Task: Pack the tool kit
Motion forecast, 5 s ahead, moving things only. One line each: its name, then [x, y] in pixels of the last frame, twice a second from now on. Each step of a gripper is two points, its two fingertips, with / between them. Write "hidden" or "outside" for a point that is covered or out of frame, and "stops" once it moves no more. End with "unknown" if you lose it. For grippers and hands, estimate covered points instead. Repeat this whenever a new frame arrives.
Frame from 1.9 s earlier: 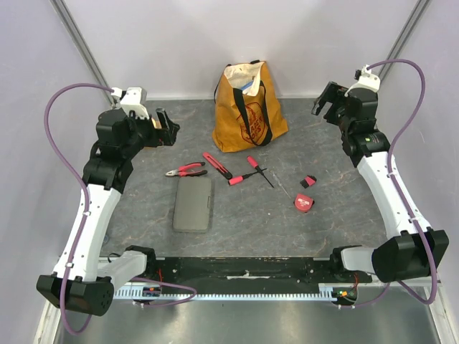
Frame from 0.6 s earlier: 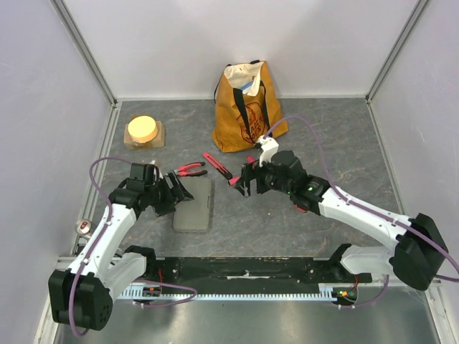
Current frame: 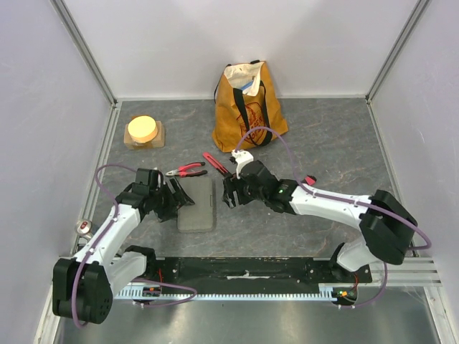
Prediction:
robot's left gripper: [177, 214]/[193, 203] [175, 215]/[191, 203] [176, 211]/[188, 202] [178, 209]/[187, 202] [180, 209]/[188, 202] [182, 206]/[188, 201] [184, 205]/[189, 201] [183, 204]/[187, 200] [177, 208]/[187, 200] stops
robot's right gripper: [223, 199]/[238, 191] [219, 198]/[227, 195] [213, 196]/[217, 195] [212, 196]/[215, 195] [215, 194]/[217, 193] [219, 192]/[222, 191] [221, 191]/[224, 190] [253, 192]/[255, 191] [226, 187]/[242, 182] [215, 189]/[224, 186] [216, 192]/[226, 188]

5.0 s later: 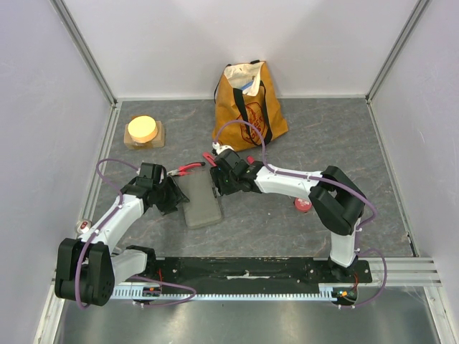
grey plastic tool case: [201, 199] [201, 199] [201, 199] [202, 200] [208, 194] [211, 191] [214, 195] [214, 207] [227, 217] stops
red and black tape roll: hidden hidden hidden hidden hidden hidden hidden [232, 183] [247, 190] [250, 191] [252, 192]
robot's left gripper: [177, 208]/[188, 200] [177, 208]/[187, 200] [178, 208]/[188, 200] [177, 208]/[188, 200] [180, 183]/[194, 174] [192, 177]/[206, 169] [193, 184]/[207, 177] [182, 198]/[196, 192] [172, 201]/[191, 193] [173, 169]/[194, 166] [177, 164]/[193, 168]
robot's right gripper: [216, 192]/[226, 188] [218, 191]/[224, 189] [217, 192]/[222, 190] [217, 192]/[217, 192] [224, 183]/[224, 183] [219, 177]/[219, 177] [220, 178]/[220, 178] [244, 189]/[244, 189] [263, 202]/[264, 201] [263, 201]/[279, 198] [255, 181]/[270, 178]

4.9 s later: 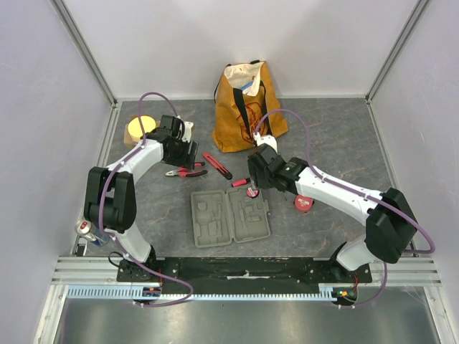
red and black pliers: [186, 170] [190, 170] [191, 171] [192, 173] [198, 188] [205, 210] [206, 216] [207, 218] [208, 218] stops
robot's left gripper: [177, 164]/[193, 168] [185, 164]/[195, 168] [190, 166]/[190, 166] [186, 163]/[186, 163] [196, 191]/[196, 191] [198, 208]/[198, 208] [196, 216]/[201, 213] [197, 211]/[201, 209] [198, 215]/[201, 213] [204, 216]/[204, 216] [200, 218]/[201, 218]
robot's right gripper: [256, 182]/[271, 179] [254, 181]/[269, 178] [254, 181]/[268, 178] [250, 179]/[263, 177] [235, 176]/[248, 173] [229, 178]/[242, 175] [228, 181]/[240, 177] [223, 188]/[234, 183] [217, 207]/[225, 202] [213, 212]/[217, 209] [214, 212]/[215, 211]

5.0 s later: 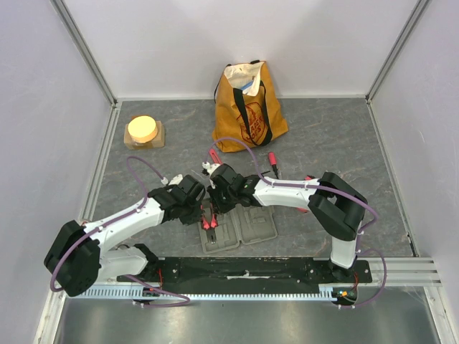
red-handled screwdriver: [250, 178] [250, 178] [250, 178] [250, 178] [250, 178] hidden [250, 178] [250, 178] [248, 176] [243, 172] [240, 167]
robot's left gripper: [200, 218]/[201, 218] [199, 215]/[200, 214] [201, 214]/[201, 214] [203, 215]/[203, 215] [204, 214]/[204, 214] [200, 191]/[206, 187] [175, 179]/[195, 168] [177, 181]/[196, 174] [176, 179]/[194, 172] [174, 182]/[193, 175] [172, 184]/[190, 177]
robot's right gripper: [214, 212]/[215, 211] [214, 212]/[215, 211] [215, 211]/[215, 211] [215, 210]/[215, 210] [215, 210]/[215, 210] [225, 194]/[227, 193] [255, 165]/[267, 164] [251, 170]/[265, 172] [242, 170]/[255, 174] [242, 173]/[243, 173] [241, 170]/[241, 170]

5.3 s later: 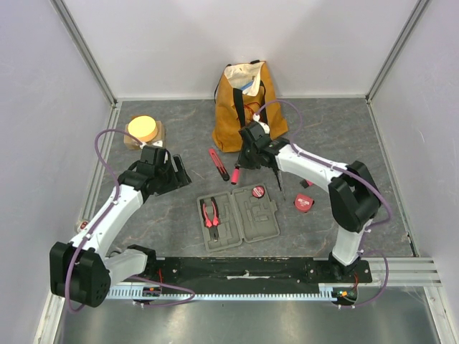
red-handled screwdriver: [239, 165] [236, 205] [235, 211] [232, 213] [232, 214] [232, 217] stops
robot's left gripper: [171, 188]/[190, 181] [174, 193]/[191, 186] [177, 194]/[194, 188] [180, 195]/[195, 189] [182, 195]/[197, 189] [183, 195]/[198, 189] [187, 195]/[201, 189] [209, 193]/[214, 191] [228, 197]/[228, 197] [227, 197]/[227, 197] [225, 200]/[225, 200]
robot's right gripper: [239, 165]/[239, 165] [236, 205]/[236, 205] [235, 211]/[235, 211] [232, 212]/[232, 212] [232, 214]/[232, 214] [233, 217]/[234, 216] [230, 214]/[236, 212] [234, 210]/[234, 210] [234, 215]/[234, 215] [230, 213]/[232, 212] [231, 218]/[232, 217]

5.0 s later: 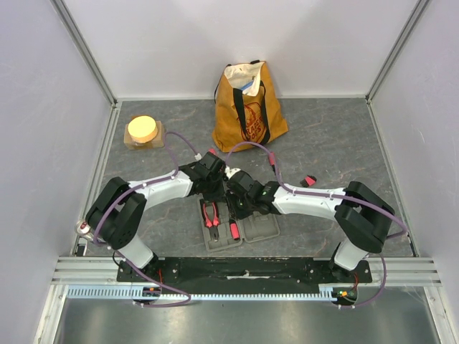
red utility knife: [219, 165] [219, 165] [219, 165] hidden hidden [219, 165] [219, 165] [219, 165] [218, 165] [212, 163] [199, 161]
robot's left gripper: [225, 200]/[225, 200] [225, 200]/[225, 199] [225, 199]/[225, 199] [227, 199]/[227, 199] [227, 198]/[228, 198] [214, 174]/[222, 170] [180, 170]/[199, 161] [170, 168]/[188, 160] [166, 168]/[183, 159] [169, 162]/[184, 153] [174, 142]/[188, 136]
robot's right gripper: [231, 217]/[232, 216] [231, 218]/[231, 218] [229, 218]/[229, 218] [229, 218]/[229, 218] [232, 215]/[232, 215] [233, 191]/[240, 189] [238, 172]/[253, 168] [218, 175]/[231, 168] [221, 174]/[225, 171] [225, 168]/[227, 167] [212, 171]/[214, 168]

